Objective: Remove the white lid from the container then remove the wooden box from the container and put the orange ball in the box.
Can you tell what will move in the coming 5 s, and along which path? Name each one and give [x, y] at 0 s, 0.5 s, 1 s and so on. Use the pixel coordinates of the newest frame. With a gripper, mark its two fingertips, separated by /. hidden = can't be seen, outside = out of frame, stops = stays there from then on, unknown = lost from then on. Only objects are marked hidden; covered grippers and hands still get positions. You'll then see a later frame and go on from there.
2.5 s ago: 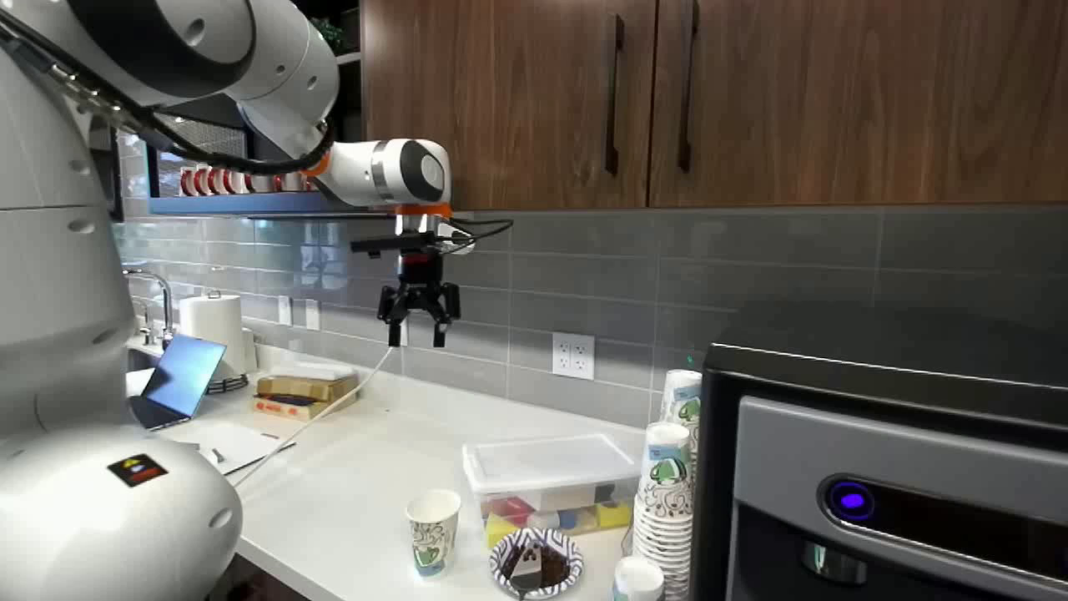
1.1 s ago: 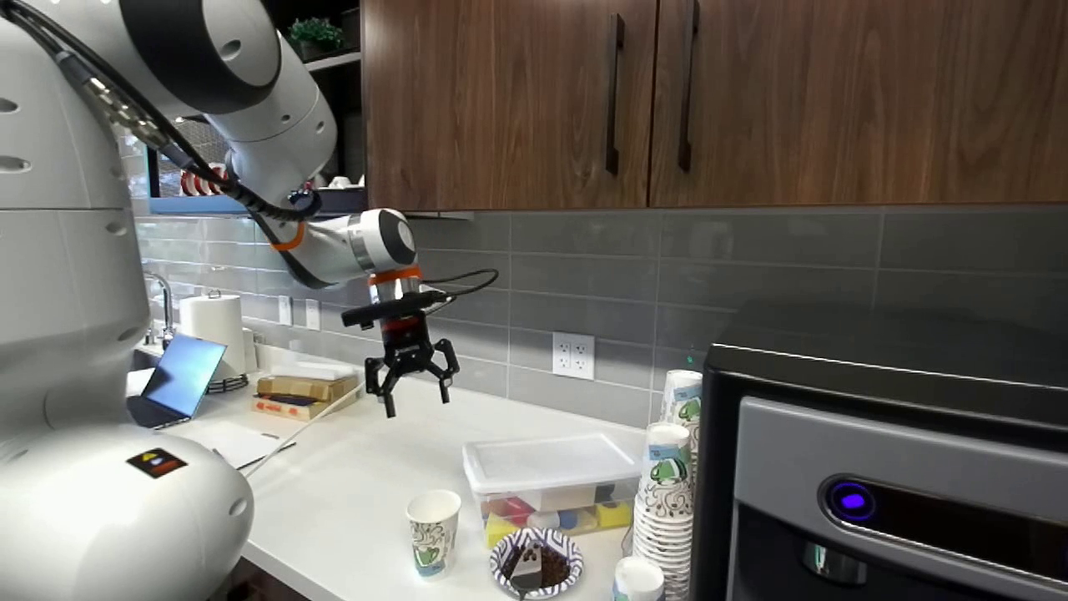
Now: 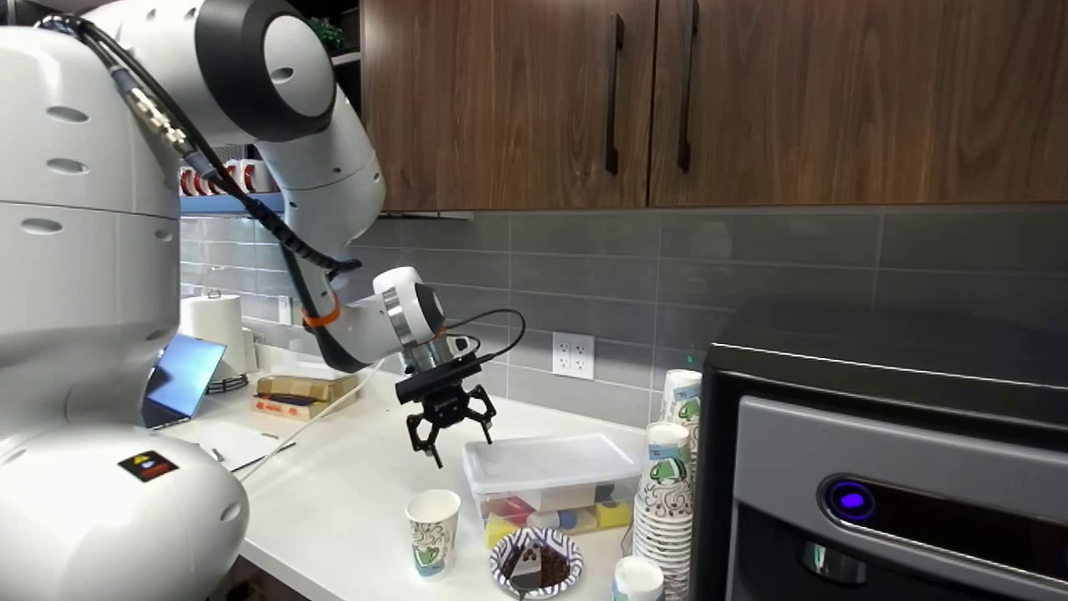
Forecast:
white plastic lid: [549, 461] [549, 460] [552, 462] [548, 460] [516, 447] [507, 446] stops
gripper: [490, 443]/[445, 465] [491, 468]/[458, 483] [487, 477]/[472, 484] [482, 472]/[468, 479] [449, 456]/[435, 463] [424, 440]/[412, 449] [392, 447]/[379, 459] [421, 425]/[383, 451] [497, 418]/[456, 443] [527, 453]/[485, 474] [525, 467]/[486, 482]

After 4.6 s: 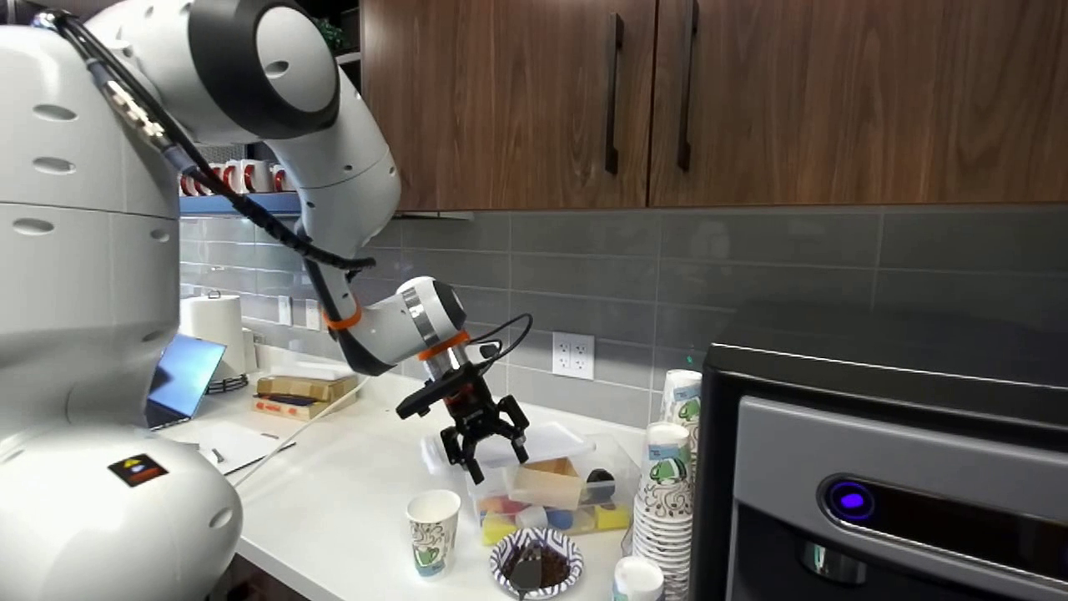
wooden box: [542, 479] [542, 479] [542, 479] [542, 479] [542, 479] [542, 479] [544, 478] [539, 474] [521, 467] [489, 466] [453, 466]
gripper: [525, 460]/[484, 480] [526, 464]/[488, 479] [529, 448]/[493, 461] [528, 426]/[494, 440] [529, 452]/[491, 459] [536, 465]/[495, 469] [529, 483]/[503, 485] [516, 487]/[513, 487] [503, 482]/[500, 483] [449, 458]/[446, 459] [398, 451]/[395, 452]

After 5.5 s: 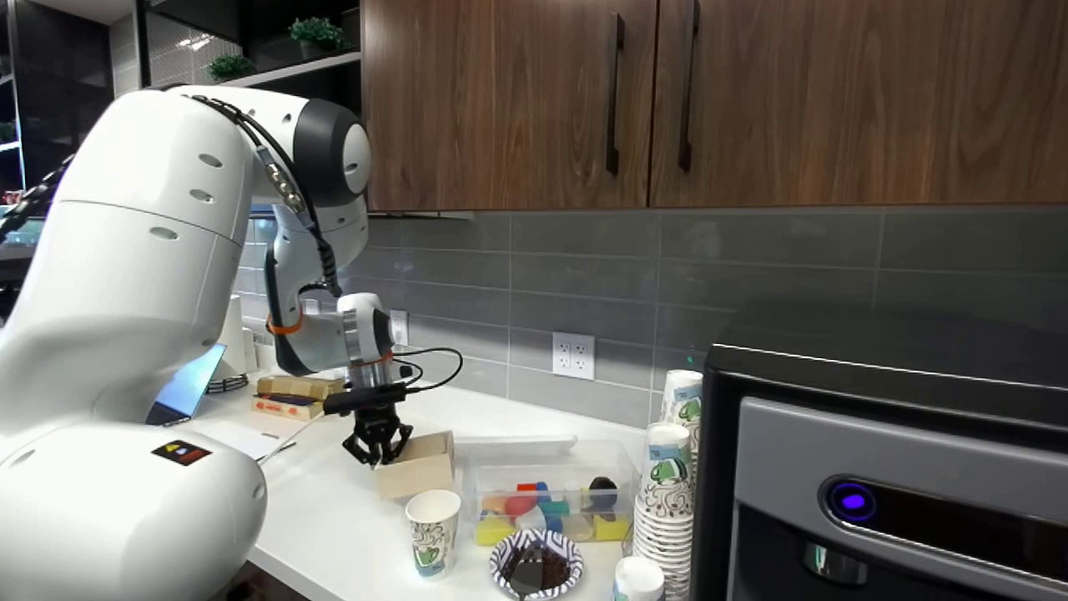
wooden box: [414, 466] [406, 494] stops
orange ball: [519, 504] [519, 504] [519, 504] [519, 504] [519, 504] [519, 504] [519, 504] [518, 505] [515, 507] [514, 503] [494, 471]
gripper: [389, 480]/[386, 481] [381, 507]/[376, 508] [396, 484]/[364, 487] [433, 427]/[392, 427] [510, 421]/[472, 416] [543, 459]/[504, 450] [550, 479]/[510, 470] [545, 504]/[506, 493] [533, 513]/[509, 506] [527, 507]/[512, 503] [504, 474]/[491, 471]

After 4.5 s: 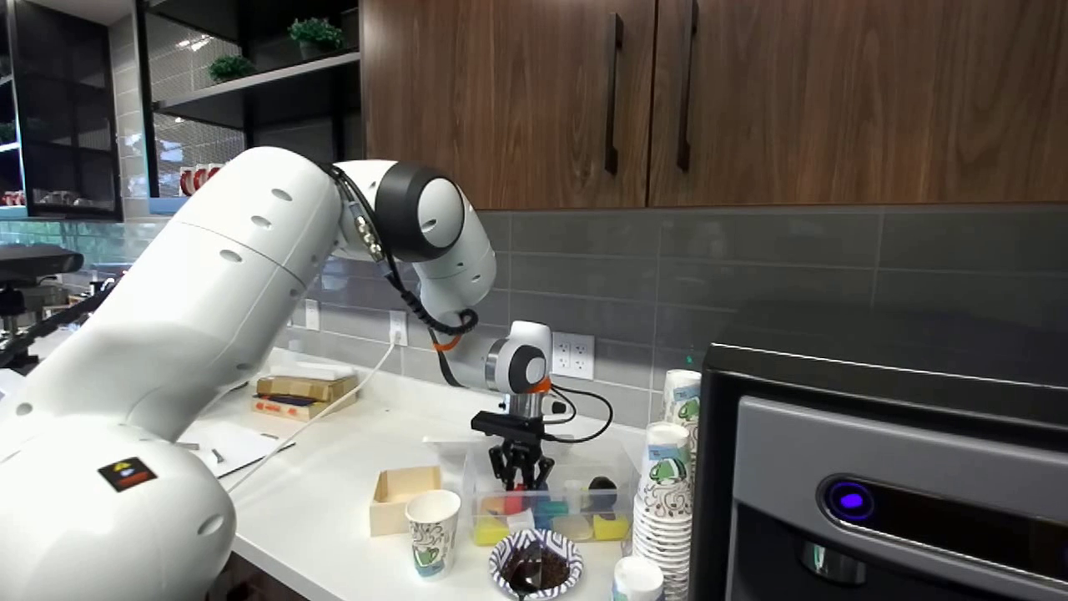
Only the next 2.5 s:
orange ball: [514, 502] [492, 469] [457, 449] [428, 458] [422, 481] [416, 504]
gripper: [526, 506]/[512, 502] [502, 471]/[489, 469] [460, 443]/[447, 444] [435, 454]/[421, 455] [429, 470]/[410, 470] [439, 464]/[400, 462]

